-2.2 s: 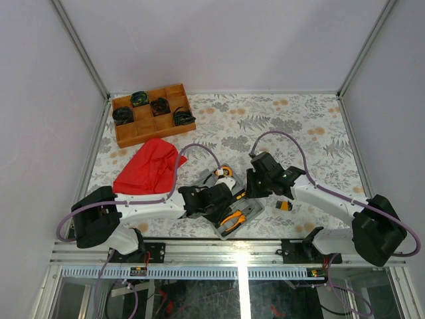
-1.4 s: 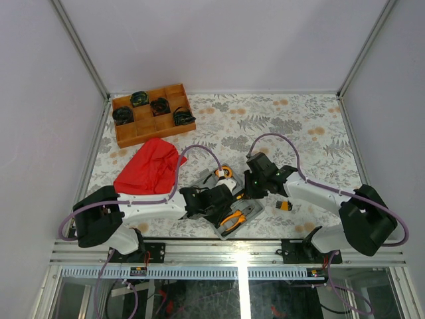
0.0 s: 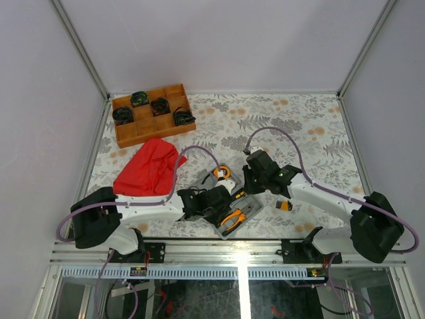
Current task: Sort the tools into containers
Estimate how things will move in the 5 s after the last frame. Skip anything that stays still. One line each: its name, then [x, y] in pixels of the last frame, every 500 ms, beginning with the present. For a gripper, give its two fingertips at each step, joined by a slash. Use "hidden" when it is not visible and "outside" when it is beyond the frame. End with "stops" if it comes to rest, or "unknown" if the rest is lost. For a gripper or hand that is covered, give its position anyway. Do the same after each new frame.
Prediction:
grey tool case: [227, 201] [228, 201] [228, 201] [230, 199] [237, 191] stops
black and yellow screwdriver: [231, 200] [230, 200] [230, 200] [232, 198] [241, 194] stops
robot's left gripper: [217, 215]/[221, 217] [216, 203]/[225, 207] [198, 203]/[209, 205] [191, 204]/[202, 204] [189, 205]/[199, 204] [191, 204]/[202, 204] stops
robot's right gripper: [245, 189]/[247, 189] [242, 181]/[250, 177] [233, 172]/[238, 169] [238, 172]/[239, 171] [261, 174]/[268, 174] [275, 197]/[291, 201] [279, 202]/[296, 208] [278, 203]/[294, 209] [276, 202]/[293, 207] [271, 204]/[287, 207] [276, 202]/[290, 204]

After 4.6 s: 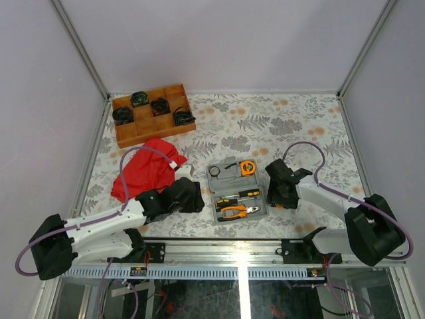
hex key set in orange holder: [279, 204] hidden [225, 179] [223, 181] [221, 183] [221, 183] [220, 183] [220, 183] [221, 183] [222, 179] [233, 180]
black and yellow screwdriver: [241, 194] [241, 194] [241, 194] [241, 194] [241, 194] [241, 194] [241, 194] [241, 194] [241, 194] [238, 195] [233, 202]
robot's left gripper: [193, 203]/[203, 203] [192, 201]/[203, 201] [185, 197]/[196, 195] [183, 197]/[194, 196] [183, 197]/[194, 196] [185, 199]/[195, 198] [189, 201]/[199, 201] [185, 201]/[196, 201] [185, 202]/[196, 202] [186, 203]/[196, 202] [191, 200]/[202, 199]
robot's right gripper: [272, 204]/[286, 207] [275, 196]/[289, 199] [237, 179]/[251, 181] [214, 182]/[228, 182] [212, 183]/[227, 183] [219, 176]/[235, 174] [228, 165]/[238, 154] [218, 164]/[221, 156] [222, 164]/[222, 162] [230, 160]/[231, 159] [253, 171]/[254, 171]

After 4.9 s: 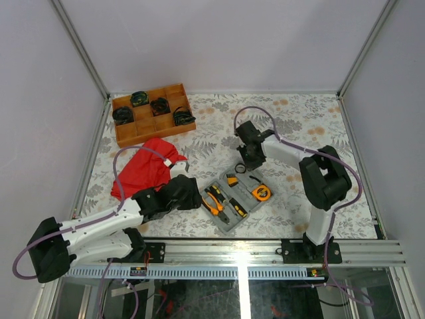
hex key set in orange holder: [232, 179] [238, 184] [242, 186] stops
black and yellow screwdriver: [233, 202] [231, 204] [230, 205] [230, 205] [230, 205] [225, 201] [222, 199] stops
robot's left gripper: [191, 200]/[201, 199] [196, 199]/[207, 199] [202, 199]/[211, 199] [198, 196]/[208, 196] [197, 197]/[207, 196] [198, 199]/[208, 199] [207, 203]/[212, 203] stops
robot's right gripper: [251, 169]/[252, 169] [264, 186]/[269, 187] [252, 172]/[261, 171] [237, 171]/[244, 165] [241, 179]/[244, 174] [246, 179]/[251, 174] [240, 159]/[246, 156] [222, 170]/[229, 170] [219, 176]/[225, 177] [220, 179]/[225, 179] [221, 179]/[224, 179]

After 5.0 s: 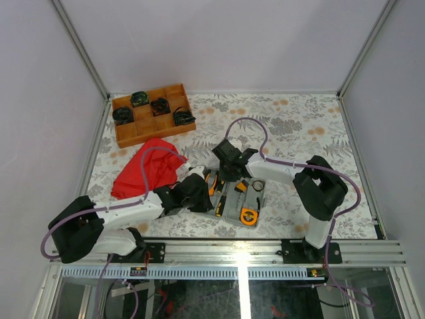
grey tool case: [231, 197] [231, 197] [231, 197] [232, 195] [233, 194] [234, 193] [237, 192] [243, 189] [245, 192] [244, 197] [244, 201]
hex key set in orange holder: [242, 186] [242, 186] [242, 186] [242, 184] [243, 183] [244, 182] [247, 180] [251, 177] [254, 180] [254, 185] [254, 189]
black and yellow screwdriver: [222, 199] [222, 199] [222, 199] [224, 198] [226, 197] [227, 196] [231, 195] [237, 192] [239, 195] [238, 200] [238, 204]
robot's left gripper: [208, 206]/[212, 206] [214, 205]/[214, 205] [214, 204]/[214, 204] [218, 207]/[218, 207] [217, 207]/[217, 207] [218, 208]/[218, 208] [221, 207]/[222, 207] [231, 204]/[231, 204] [231, 210]/[232, 210] [217, 216]/[224, 218] [200, 214]/[208, 215]
robot's right gripper: [221, 179]/[224, 179] [222, 179]/[224, 179] [222, 179]/[224, 179] [222, 179]/[224, 179] [223, 178]/[225, 179] [223, 178]/[226, 179] [226, 178]/[228, 178] [232, 175]/[234, 175] [234, 181]/[236, 181] [233, 185]/[234, 185] [237, 186]/[238, 186]

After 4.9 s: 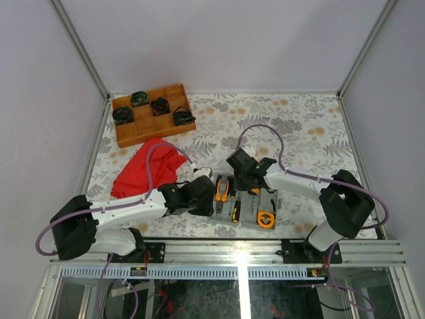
grey tool case: [244, 201] [243, 201] [243, 201] [243, 201] [243, 201] [243, 201] [239, 199] [231, 196] stops
hex key set in orange holder: [254, 189] [254, 189] [254, 189] [254, 189] [254, 189] [254, 189] [250, 186] [241, 183] stops
black and yellow screwdriver: [238, 204] [238, 204] [238, 204] [238, 204] [238, 204] [238, 204] [233, 202] [225, 199] stops
robot's left gripper: [205, 210]/[213, 211] [199, 213]/[207, 214] [198, 196]/[210, 195] [203, 193]/[215, 191] [203, 193]/[215, 191] [203, 193]/[215, 191] [201, 191]/[212, 188] [196, 191]/[206, 188] [196, 194]/[208, 190] [200, 195]/[209, 192] [202, 195]/[206, 193]
robot's right gripper: [238, 188]/[238, 188] [235, 186]/[241, 185] [262, 182]/[275, 185] [276, 195]/[287, 199] [277, 204]/[282, 206] [278, 203]/[280, 203] [275, 200]/[275, 200] [264, 194]/[265, 194] stops

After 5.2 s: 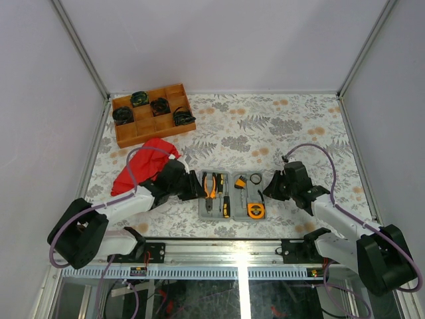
grey tool case: [232, 195] [235, 193] [240, 191] [240, 191] [242, 195] [244, 196] [245, 197] [246, 197] [251, 196] [252, 196] [245, 197]
robot's left gripper: [203, 195]/[208, 194] [207, 191]/[211, 191] [214, 184]/[218, 184] [232, 185]/[235, 185] [235, 192]/[239, 192] [247, 188]/[251, 189] [246, 194]/[250, 195] [249, 194]/[251, 194] [256, 194]/[256, 194] [248, 194]/[249, 194] [221, 195]/[224, 196]
robot's right gripper: [263, 192]/[264, 192] [265, 191]/[265, 191] [264, 190]/[265, 190] [259, 192]/[260, 192] [259, 193]/[259, 194] [263, 192]/[266, 194] [272, 190]/[276, 192] [275, 195]/[279, 197] [272, 195]/[276, 197] [270, 189]/[275, 192] [263, 187]/[268, 190]

